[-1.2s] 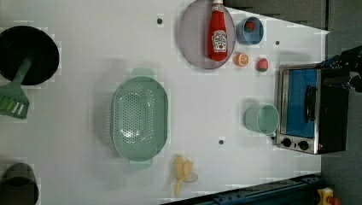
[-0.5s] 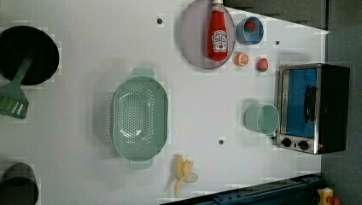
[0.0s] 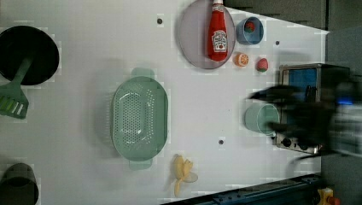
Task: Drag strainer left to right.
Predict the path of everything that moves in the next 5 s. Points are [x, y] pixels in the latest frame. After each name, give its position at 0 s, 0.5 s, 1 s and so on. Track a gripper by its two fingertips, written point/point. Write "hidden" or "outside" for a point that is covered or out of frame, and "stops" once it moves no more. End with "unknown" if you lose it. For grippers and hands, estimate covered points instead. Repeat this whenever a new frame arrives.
green oval strainer: [139, 118] [139, 118] [139, 118] [139, 118] [149, 115] [151, 115] [169, 114] [188, 112] [208, 110] [217, 109] [221, 110]
black robot gripper: [247, 97]/[265, 125] [202, 104]/[215, 132] [156, 110]/[165, 140] [147, 103]/[151, 132] [151, 102]/[154, 129] [147, 105]/[150, 132] [166, 102]/[169, 128] [189, 98]/[191, 123] [212, 95]/[214, 118] [222, 93]/[224, 116] [226, 89]/[229, 113]

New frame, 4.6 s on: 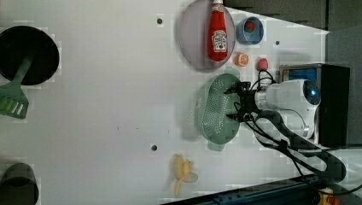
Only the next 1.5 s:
black robot gripper: [223, 93]/[226, 116] [227, 88]/[232, 111] [244, 79]/[255, 102] [305, 56]/[319, 79]

